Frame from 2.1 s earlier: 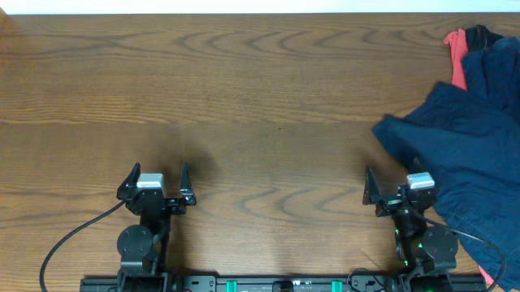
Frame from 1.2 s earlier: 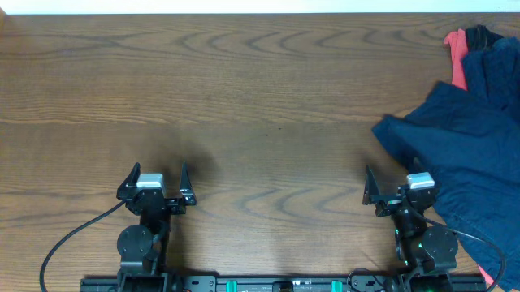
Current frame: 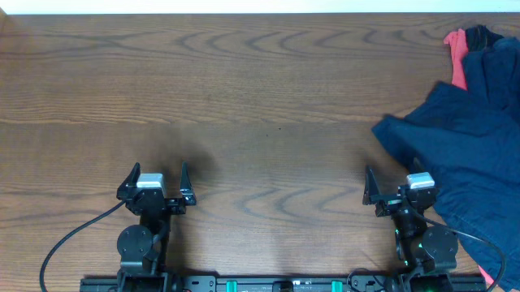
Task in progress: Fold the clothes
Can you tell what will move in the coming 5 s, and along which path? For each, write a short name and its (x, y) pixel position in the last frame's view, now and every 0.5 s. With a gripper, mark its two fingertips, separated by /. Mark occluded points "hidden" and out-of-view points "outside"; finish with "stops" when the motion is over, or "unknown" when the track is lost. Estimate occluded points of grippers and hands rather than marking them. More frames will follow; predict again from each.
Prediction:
navy blue shorts: (478, 158) (478, 158) (478, 158) (478, 158) (478, 158) (478, 158) (478, 158) (478, 157) (454, 155) (425, 156) (422, 156)
robot's left gripper: (141, 164)/(184, 163) (141, 164)/(184, 163) (142, 166)/(184, 164) (144, 166)/(187, 164) (162, 162)/(202, 162) (165, 164)/(205, 164) (165, 163)/(205, 164) (165, 163)/(205, 164) (165, 163)/(205, 164) (165, 163)/(205, 164) (169, 156)/(208, 157)
robot's right gripper: (368, 166)/(413, 159) (368, 166)/(413, 159) (368, 165)/(412, 160) (373, 169)/(415, 169) (374, 147)/(417, 146) (386, 142)/(422, 145) (388, 137)/(411, 139) (400, 135)/(400, 135) (325, 132)/(325, 132) (276, 128)/(282, 125) (323, 129)/(363, 123)

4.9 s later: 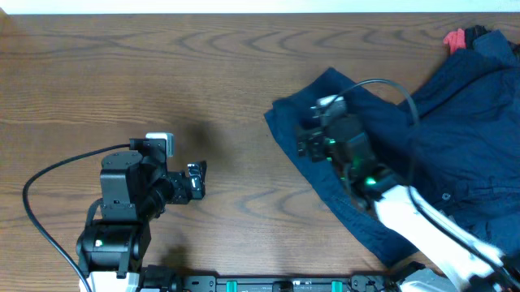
navy blue shorts: (422, 156) (422, 156) (422, 156) (422, 156) (421, 154) (377, 152) (274, 151) (275, 157) (273, 157) (268, 144) (258, 136)
robot's left gripper: (165, 162)/(205, 163) (213, 140)/(246, 143) (269, 140)/(298, 148) (270, 133)/(293, 137) (282, 131)/(283, 131) (227, 109)/(228, 109) (158, 165)/(159, 164) (162, 187)/(163, 186) (163, 189)/(163, 188) (161, 120)/(161, 119) (183, 163)/(201, 139)
robot's right gripper: (293, 126)/(331, 115) (374, 150)/(416, 160) (373, 154)/(414, 165) (372, 156)/(413, 167) (372, 156)/(412, 167) (372, 156)/(412, 167) (375, 165)/(410, 173) (373, 163)/(407, 177) (365, 157)/(388, 168) (344, 172)/(361, 179) (325, 173)/(349, 179)

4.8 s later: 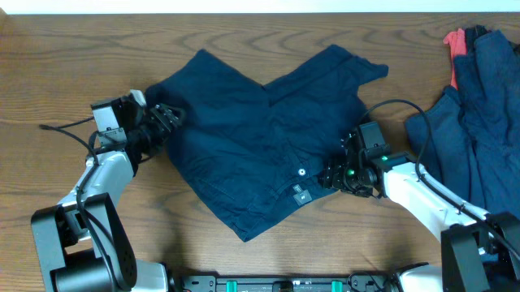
navy blue shorts: (258, 136) (258, 136) (258, 136) (238, 132) (217, 127) (207, 124) (207, 124) (207, 124) (205, 136) (202, 150) (199, 147)
robot's left gripper: (172, 129)/(186, 113) (191, 192)/(211, 166) (210, 213)/(236, 190) (216, 205)/(216, 204) (108, 136)/(124, 115) (189, 170)/(213, 152) (215, 195)/(234, 181) (213, 178)/(229, 166) (213, 195)/(213, 194) (179, 207)/(179, 206) (172, 203)/(173, 202)
robot's right gripper: (320, 179)/(343, 186) (344, 151)/(370, 156) (367, 148)/(393, 155) (374, 161)/(400, 169) (377, 169)/(404, 177) (377, 168)/(404, 176) (376, 169)/(405, 177) (377, 169)/(405, 177) (377, 164)/(402, 171) (347, 139)/(370, 140) (316, 133)/(339, 131)

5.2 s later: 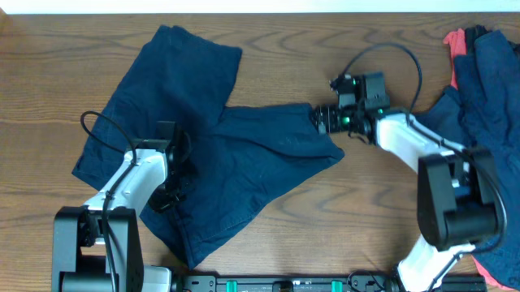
navy blue shorts: (198, 146) (198, 146) (210, 139) (266, 134) (277, 135) (279, 135) (279, 135) (276, 137) (265, 142) (253, 144) (253, 145)
robot's left gripper: (172, 203)/(173, 202) (172, 203)/(173, 202) (168, 188)/(169, 188) (164, 171)/(165, 171) (173, 169)/(174, 169) (195, 156)/(204, 154) (202, 159)/(213, 156) (226, 161)/(227, 160) (194, 154)/(195, 154) (181, 156)/(181, 156) (180, 159)/(180, 159)
robot's right gripper: (311, 115)/(334, 112) (298, 113)/(312, 110) (325, 116)/(325, 116) (380, 138)/(380, 138) (387, 160)/(387, 160) (379, 160)/(379, 160) (387, 159)/(387, 159) (387, 159)/(387, 159) (378, 152)/(380, 152) (384, 156)/(386, 157) (369, 169)/(372, 169)

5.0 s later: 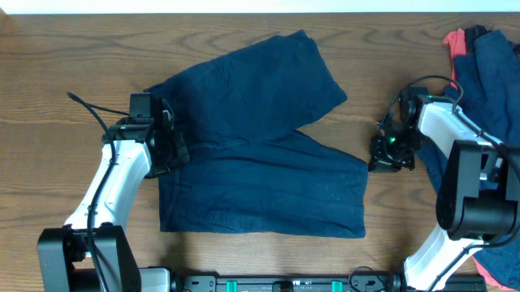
navy blue shorts: (253, 145) (248, 146) (244, 146) (243, 146) (249, 145) (269, 146) (281, 146) stops
robot's left gripper: (180, 159)/(180, 159) (165, 163)/(166, 162) (143, 172)/(175, 159) (142, 174)/(175, 160) (142, 174)/(175, 160) (143, 174)/(179, 159) (156, 214)/(194, 197) (181, 223)/(207, 206) (187, 214)/(207, 198) (193, 210)/(203, 202) (193, 210)/(203, 202)
robot's right gripper: (369, 169)/(372, 169) (346, 164)/(349, 165) (344, 99)/(355, 100) (324, 98)/(336, 99) (332, 106)/(332, 106) (378, 100)/(394, 106) (387, 127)/(406, 134) (370, 176)/(388, 182) (346, 203)/(365, 209) (333, 243)/(353, 243) (324, 257)/(344, 253)

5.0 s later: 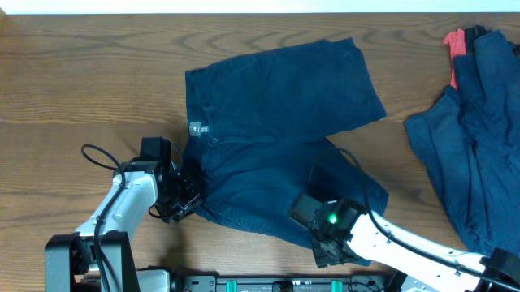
navy blue shorts: (281, 146) (281, 146) (281, 146) (281, 146) (281, 146) (280, 147) (275, 150) (267, 148) (257, 150) (253, 140) (252, 135)
robot's left gripper: (193, 210)/(203, 202) (193, 210)/(203, 202) (193, 210)/(203, 202) (193, 210)/(203, 202) (193, 210)/(203, 202) (195, 210)/(202, 204) (198, 213)/(198, 213) (198, 223)/(199, 223) (197, 224)/(198, 224) (173, 171)/(174, 171) (171, 169)/(172, 169)
robot's right gripper: (324, 257)/(344, 253) (324, 260)/(347, 256) (311, 256)/(350, 271) (312, 229)/(330, 260) (326, 235)/(339, 264) (327, 231)/(335, 250) (331, 237)/(331, 237) (352, 206)/(352, 206) (354, 169)/(354, 169) (353, 75)/(353, 75) (335, 94)/(341, 94)

